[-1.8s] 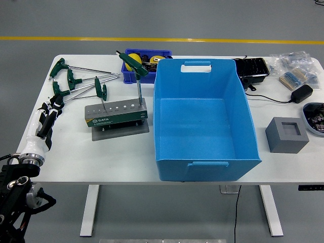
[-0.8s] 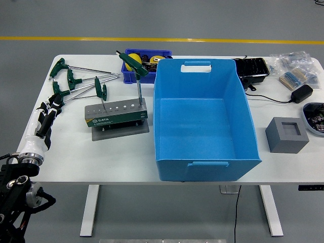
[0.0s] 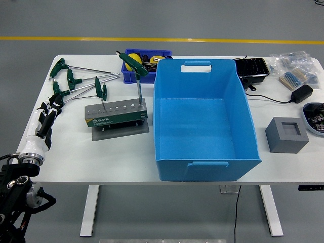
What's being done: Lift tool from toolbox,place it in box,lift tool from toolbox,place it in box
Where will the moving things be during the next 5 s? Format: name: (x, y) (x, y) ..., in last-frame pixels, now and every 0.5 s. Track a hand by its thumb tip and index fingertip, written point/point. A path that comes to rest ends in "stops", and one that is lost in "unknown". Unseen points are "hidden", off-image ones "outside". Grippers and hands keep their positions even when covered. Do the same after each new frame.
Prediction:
white and black robot hand: (60, 95)/(55, 96) (63, 93)/(58, 93) (69, 78)/(60, 67) (100, 80)/(93, 48) (126, 85)/(124, 37) (134, 96)/(142, 53) (132, 88)/(138, 50) (147, 85)/(144, 57) (150, 87)/(142, 62) (150, 83)/(138, 61) (147, 80)/(132, 61)

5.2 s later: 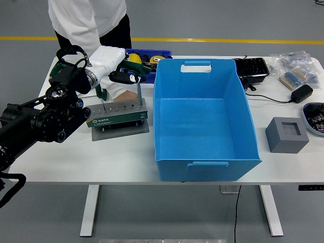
large green T-handle hex key: (136, 79) (136, 79) (137, 77) (141, 74) (141, 63) (143, 46) (159, 26) (199, 81) (209, 121) (204, 144) (204, 141)
small green T-handle hex key: (100, 95) (100, 95) (100, 95) (105, 94) (107, 93) (107, 93) (107, 93) hidden (107, 93) (107, 93) hidden
white and black robot hand: (146, 79)/(129, 60) (145, 77)/(125, 61) (146, 74)/(126, 58) (150, 69)/(130, 51) (150, 56)/(130, 37) (152, 38)/(130, 18) (167, 15)/(144, 3) (209, 76)/(192, 53) (222, 110)/(211, 88) (215, 104)/(211, 83) (183, 97)/(179, 75)
human hand on the left: (139, 100)/(131, 107) (139, 100)/(131, 107) (139, 99)/(131, 107) (112, 80)/(104, 88) (36, 34)/(24, 42) outside outside outside (12, 7)/(6, 3) outside (107, 68)/(104, 78)

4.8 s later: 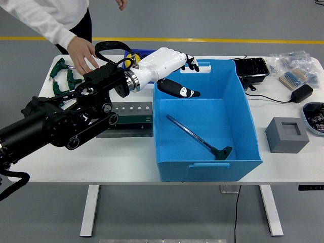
small green T-handle hex key: hidden hidden (107, 93) (107, 94) (107, 96) (105, 97) (105, 97) (106, 93) (110, 85) (125, 60) (165, 80)
white and black robot hand: (200, 94)/(198, 70) (157, 101)/(151, 83) (131, 106)/(120, 92) (128, 109)/(115, 95) (123, 111)/(111, 95) (122, 111)/(109, 96) (123, 111)/(110, 96) (122, 106)/(112, 89) (122, 93)/(116, 76) (139, 64)/(129, 47) (180, 85)/(170, 68)
human hand on the left: (100, 57)/(98, 69) (116, 83)/(112, 92) (128, 100)/(120, 106) (131, 101)/(121, 108) (131, 102)/(121, 108) (130, 103)/(122, 108) (128, 104)/(121, 109) (127, 104)/(121, 109) (129, 103)/(122, 108) (127, 103)/(119, 109) (100, 74)/(90, 79)
human hand on the right: (119, 5)/(121, 10) (166, 36)/(171, 39) (194, 56)/(202, 57) stops

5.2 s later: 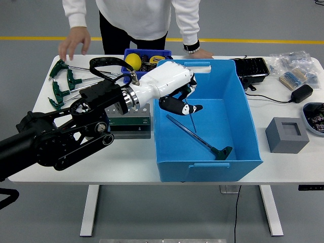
small green T-handle hex key: (187, 101) (211, 114) (197, 145) (191, 147) stops
white and black robot hand: (202, 107)/(193, 90) (214, 139)/(212, 118) (210, 110)/(213, 76) (119, 23)/(115, 8) (39, 48)/(50, 43) (29, 47)/(42, 42) (35, 48)/(48, 44) (41, 53)/(54, 50) (49, 55)/(62, 54) (42, 53)/(58, 54) (34, 51)/(53, 54)
human hand on the right: (191, 57)/(204, 58) (139, 38)/(144, 41) (62, 30)/(70, 34) outside outside outside outside outside outside outside outside

